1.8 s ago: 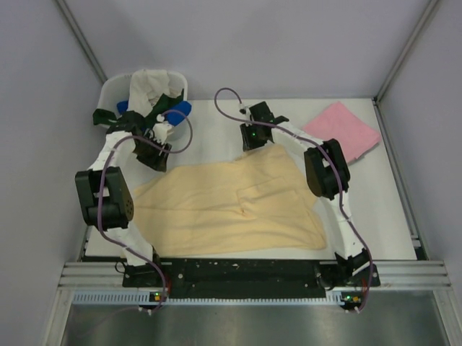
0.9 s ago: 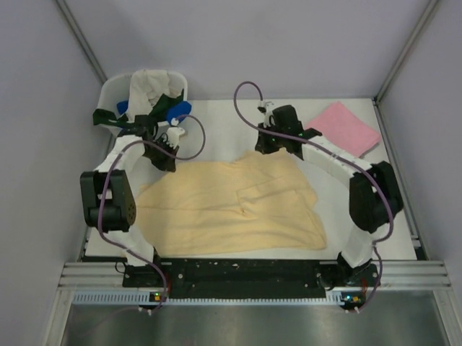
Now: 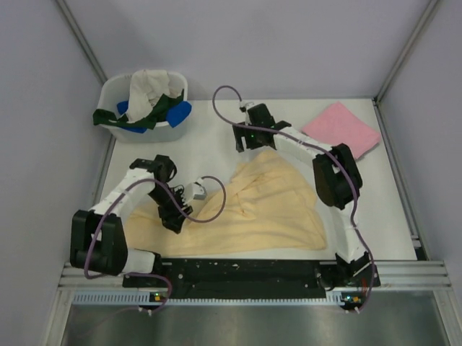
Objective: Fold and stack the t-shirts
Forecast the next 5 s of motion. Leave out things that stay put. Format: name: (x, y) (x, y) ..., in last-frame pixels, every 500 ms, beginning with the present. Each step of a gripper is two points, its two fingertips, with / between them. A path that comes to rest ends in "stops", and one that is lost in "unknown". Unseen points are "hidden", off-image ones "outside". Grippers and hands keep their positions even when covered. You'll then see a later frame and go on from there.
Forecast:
pale yellow t-shirt: (238, 213) (235, 214) (235, 214) (235, 213) (231, 216) (229, 221) (230, 221) (231, 219) (227, 214) (222, 207) (224, 213)
robot's left gripper: (177, 222)/(180, 232) (157, 192)/(165, 200) (161, 183)/(171, 189) (167, 194)/(169, 195) (163, 181)/(163, 181) (150, 201)/(150, 201) (149, 201)/(149, 201) (148, 201)/(148, 201) (145, 196)/(145, 196) (130, 148)/(130, 148) (119, 183)/(119, 183)
robot's right gripper: (237, 148)/(253, 143) (239, 166)/(244, 163) (242, 164)/(242, 164) (243, 153)/(244, 152) (258, 160)/(259, 159) (263, 224)/(269, 220) (282, 180)/(298, 178) (266, 171)/(282, 168) (276, 177)/(276, 177) (289, 143)/(290, 142) (298, 171)/(298, 171)

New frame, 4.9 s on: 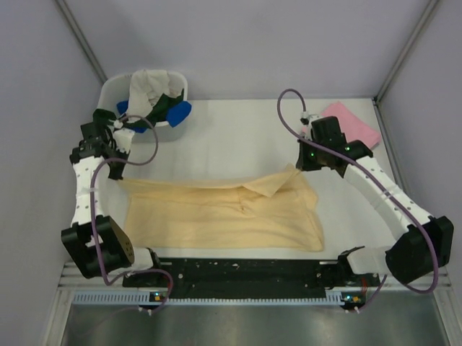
robot's left gripper: (119, 177)/(119, 177) (126, 213)/(126, 213) (117, 195)/(130, 199) (236, 179)/(236, 190) (273, 200)/(271, 210) (272, 203)/(270, 211) (266, 204)/(266, 204) (252, 217)/(252, 217) (246, 220)/(246, 220) (242, 224)/(238, 230) (224, 198)/(224, 201)
robot's right gripper: (298, 166)/(298, 166) (302, 195)/(303, 195) (297, 185)/(297, 185) (289, 173)/(289, 173) (285, 174)/(285, 174) (284, 175)/(284, 175) (287, 177)/(288, 177) (294, 210)/(294, 210) (293, 221)/(294, 221) (290, 228)/(303, 230) (296, 194)/(296, 195)

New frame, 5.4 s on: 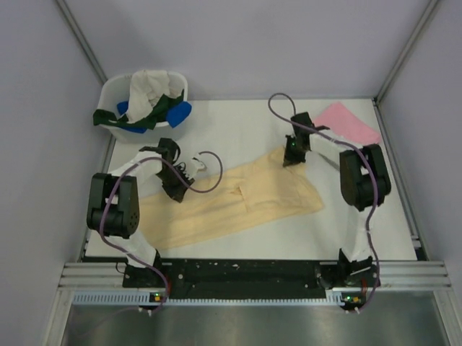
pale yellow t-shirt: (227, 200) (225, 190) (229, 188) (234, 185) (234, 185) (234, 185) (234, 185) (236, 172) (238, 159) (239, 155) (239, 154)
robot's left gripper: (180, 198)/(182, 201) (158, 191)/(161, 194) (155, 197)/(158, 200) (198, 227)/(198, 233) (196, 226)/(194, 239) (193, 244)/(185, 258) (190, 252)/(182, 261) (197, 231)/(197, 231) (205, 170)/(205, 170) (211, 154)/(211, 154) (203, 137)/(209, 143)
robot's right gripper: (285, 164)/(285, 165) (288, 146)/(289, 146) (287, 162)/(287, 162) (269, 117)/(279, 118) (250, 180)/(255, 159) (252, 268)/(241, 250) (240, 267)/(237, 264) (241, 234)/(241, 234) (254, 172)/(254, 171) (261, 162)/(261, 161) (273, 149)/(278, 143)

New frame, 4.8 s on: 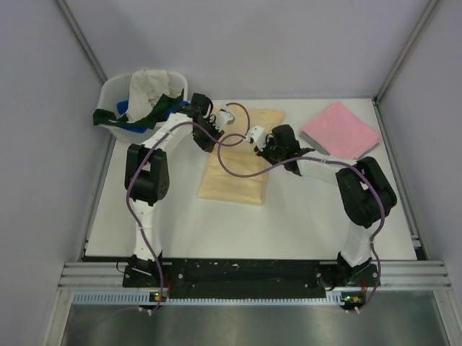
pale yellow t-shirt: (239, 154) (239, 154) (239, 154) (241, 165) (242, 180) (246, 182) (252, 173) (262, 165) stops
robot's left gripper: (208, 148)/(211, 151) (205, 160)/(207, 172) (207, 186)/(206, 200) (205, 199)/(205, 199) (204, 188)/(204, 188) (220, 150)/(220, 150) (228, 142)/(228, 142) (223, 125)/(230, 133) (235, 141)/(238, 145) (235, 171)/(237, 175) (229, 156)/(236, 163)
robot's right gripper: (264, 155)/(266, 151) (260, 180)/(262, 163) (257, 205)/(255, 197) (260, 204)/(260, 203) (270, 210)/(269, 209) (281, 169)/(281, 169) (285, 159)/(286, 159) (296, 149)/(301, 149) (291, 148)/(292, 148) (287, 172)/(291, 173) (287, 146)/(301, 151)

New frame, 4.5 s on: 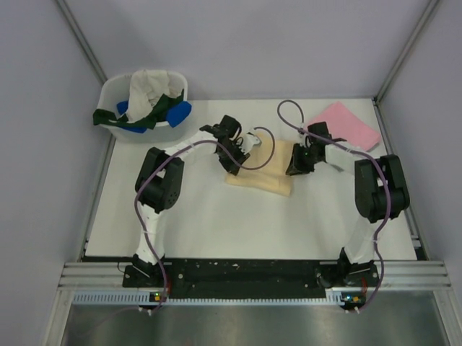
pale yellow t-shirt: (263, 163) (263, 163) (263, 163) (263, 162) (259, 159) (256, 156) (257, 156) (258, 156) (258, 156) (258, 156) (258, 161)
robot's left gripper: (235, 171)/(237, 175) (229, 157)/(236, 164) (225, 144)/(238, 147) (234, 143)/(245, 143) (242, 142)/(242, 142) (239, 134)/(239, 134) (231, 130)/(240, 132) (215, 140)/(225, 145) (219, 167)/(227, 175) (224, 171)/(224, 171) (220, 175)/(220, 175)
robot's right gripper: (287, 173)/(290, 174) (288, 146)/(301, 151) (287, 144)/(304, 150) (282, 142)/(297, 149) (279, 147)/(280, 147) (281, 144)/(282, 144) (280, 136)/(293, 141) (286, 137)/(301, 139) (277, 186)/(287, 188) (280, 186)/(280, 186) (282, 200)/(283, 200)

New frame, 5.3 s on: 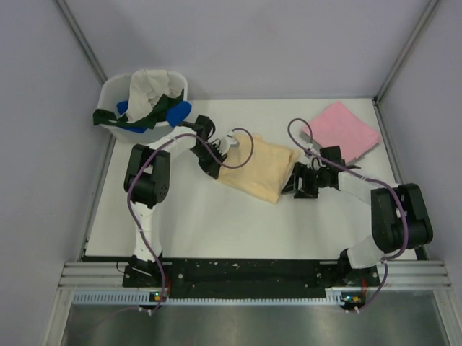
pale yellow t-shirt: (257, 167) (256, 166) (258, 162) (266, 151) (282, 137) (300, 128) (319, 124) (333, 128) (331, 128) (325, 122) (319, 116)
robot's left gripper: (216, 178)/(217, 178) (216, 177)/(216, 178) (214, 175)/(214, 176) (200, 159)/(211, 172) stops
robot's right gripper: (282, 192)/(294, 196) (284, 150)/(296, 159) (282, 151)/(283, 151) (283, 137)/(284, 138) (302, 113)/(302, 113) (325, 105)/(325, 106) (349, 99)/(349, 99) (369, 121)/(370, 122) (366, 116)/(366, 117) (349, 98)/(350, 98) (335, 88)/(335, 88)

